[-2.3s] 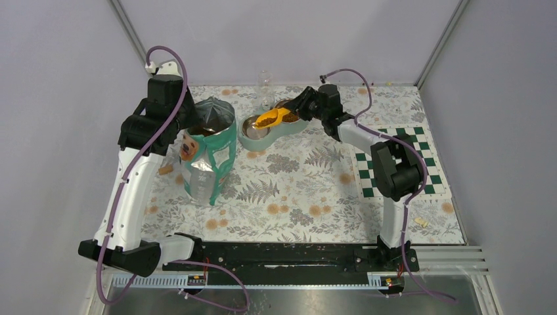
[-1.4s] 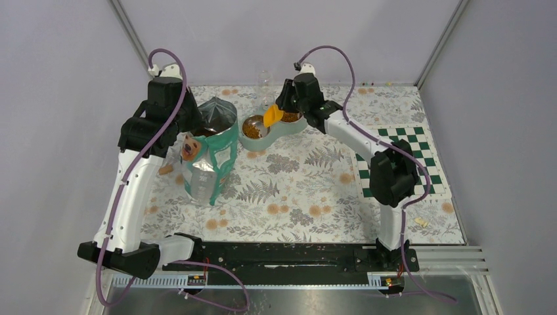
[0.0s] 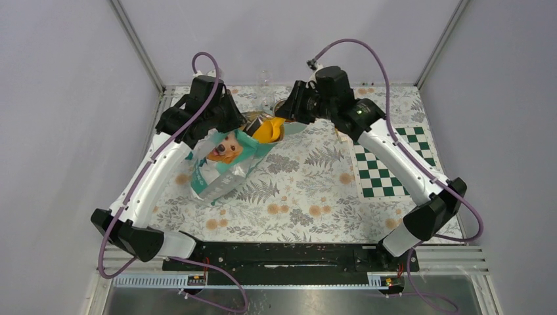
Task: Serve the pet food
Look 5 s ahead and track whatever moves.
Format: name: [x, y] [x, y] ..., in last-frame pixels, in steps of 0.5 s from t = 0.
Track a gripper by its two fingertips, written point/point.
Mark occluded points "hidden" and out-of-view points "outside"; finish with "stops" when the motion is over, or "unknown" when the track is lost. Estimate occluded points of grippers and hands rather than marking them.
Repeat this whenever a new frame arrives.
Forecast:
teal pet food bag: [229, 157] [232, 161] [226, 163] [224, 163] [218, 160] [215, 158] [212, 156] [209, 153] [206, 151] stops
orange plastic scoop: [273, 127] hidden hidden [260, 138] [268, 130] [269, 123] [270, 117] [277, 107] [282, 103] stops
robot's left gripper: [245, 121]/[246, 121] [258, 125]/[259, 125] [255, 130]/[255, 130] [252, 129]/[253, 128] [240, 124]/[241, 123] [231, 121]/[232, 121] [224, 119]/[224, 118] [213, 116]/[213, 116] [200, 116]/[200, 116] [197, 117]/[198, 117] [194, 117]/[195, 117]
robot's right gripper: [276, 114]/[282, 115] [267, 141]/[272, 142] [254, 143]/[258, 145] [261, 133]/[263, 136] [285, 118]/[286, 122] [290, 109]/[290, 113] [291, 106]/[292, 110] [300, 95]/[300, 99] [305, 90]/[305, 94] [299, 98]/[300, 102] [296, 95]/[299, 98]

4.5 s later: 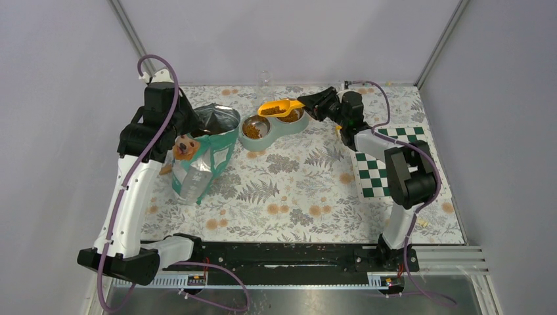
orange plastic scoop: [282, 107] [282, 108] [282, 109] [281, 102] [278, 91] [263, 90] [247, 124] hidden hidden hidden [249, 123]
robot's left gripper: [197, 117]/[197, 117] [194, 117]/[194, 117] [193, 117]/[194, 117] [194, 117]/[195, 117] [205, 119]/[205, 118] [214, 120]/[214, 119] [214, 119]/[215, 119] [219, 119]/[219, 119] [225, 119]/[225, 119] [225, 119]/[225, 119] [220, 117]/[220, 117]
robot's right gripper: [299, 98]/[300, 102] [296, 95]/[298, 98] [291, 98]/[294, 100] [284, 102]/[289, 103] [290, 73]/[294, 74] [278, 80]/[281, 81] [251, 110]/[256, 109] [233, 131]/[238, 131] [223, 135]/[227, 137] [237, 123]/[239, 127] [261, 112]/[262, 116]

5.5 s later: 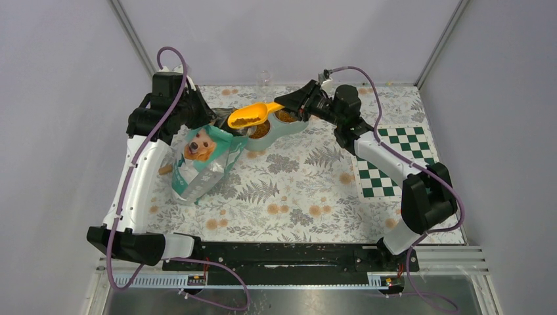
orange plastic scoop: [256, 113] [277, 99] [297, 92] [313, 95] [314, 97] [312, 94] [296, 94] [260, 117] [242, 132] hidden hidden
robot's right gripper: [276, 99]/[277, 103] [290, 90]/[290, 94] [327, 80]/[327, 84] [329, 88]/[330, 92] [321, 89]/[325, 91] [322, 87]/[326, 89] [318, 76]/[321, 77] [267, 108]/[272, 107] [242, 128]/[247, 127] [226, 142]/[231, 141] [216, 147]/[220, 147]

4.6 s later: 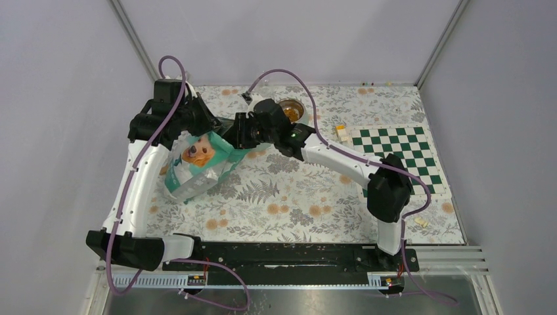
orange plastic scoop: hidden hidden hidden [247, 135] [250, 128] [254, 126] [257, 125] [255, 123] [249, 119] [265, 107] [284, 94]
robot's left gripper: [220, 124]/[221, 123] [221, 125]/[221, 124] [221, 125]/[222, 125] [219, 123]/[219, 123] [216, 122]/[217, 122] [215, 122]/[216, 122] [214, 121]/[214, 121] [212, 120]/[213, 119] [213, 119]/[213, 119] [207, 118]/[208, 117] [203, 116]/[204, 116]
robot's right gripper: [224, 144]/[229, 143] [216, 145]/[220, 146] [229, 141]/[231, 143] [258, 128]/[259, 131] [271, 115]/[272, 118] [272, 113]/[274, 115] [274, 111]/[277, 113] [271, 107]/[274, 108] [266, 105]/[269, 107] [265, 104]/[266, 107] [293, 86]/[293, 90]

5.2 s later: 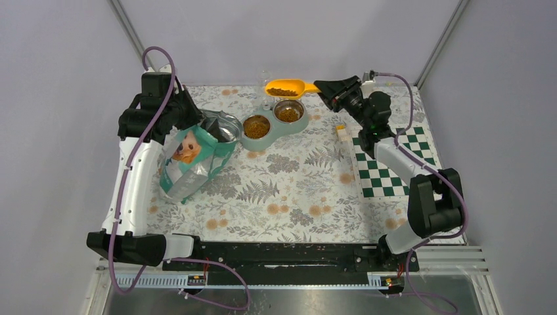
orange plastic scoop: [292, 88] [309, 95] [312, 96] [312, 102] [333, 123] [333, 135] [333, 147] [332, 157] [326, 157] stops
robot's right gripper: [315, 82]/[315, 86] [325, 88]/[327, 92] [322, 87]/[325, 90] [319, 91]/[323, 93] [343, 110]/[347, 113] [337, 143]/[340, 148] [344, 147]/[358, 160] [334, 151]/[351, 163] [327, 156]/[345, 163] [322, 136]/[337, 142] [287, 143]/[300, 139]

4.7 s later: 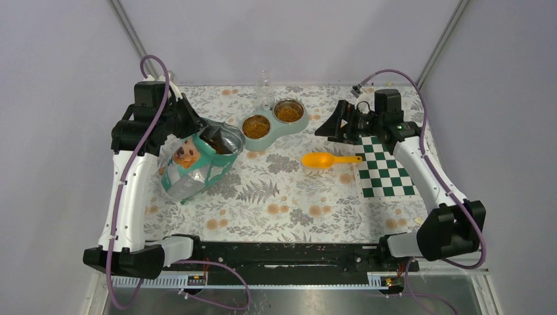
teal pet food bag: [201, 160] [200, 160] [197, 161] [193, 162] [191, 163] [196, 165] [230, 177] [250, 184] [249, 184] [249, 183] [247, 175]
robot's left gripper: [207, 124]/[207, 124] [205, 123]/[205, 123] [202, 124]/[202, 123] [201, 124]/[202, 124] [201, 124]/[201, 124] [201, 125]/[202, 125] [205, 124]/[213, 121] [220, 115]/[232, 115] [238, 129]/[244, 133] [240, 130]/[241, 131] [225, 124]/[225, 124]
robot's right gripper: [315, 133]/[327, 138] [276, 149]/[292, 142] [224, 165]/[240, 150] [201, 170]/[217, 154] [199, 166]/[204, 159] [212, 163]/[212, 163] [242, 167]/[242, 167] [250, 176]/[250, 176] [250, 176]/[250, 176] [248, 177]/[248, 177] [257, 157]/[257, 157]

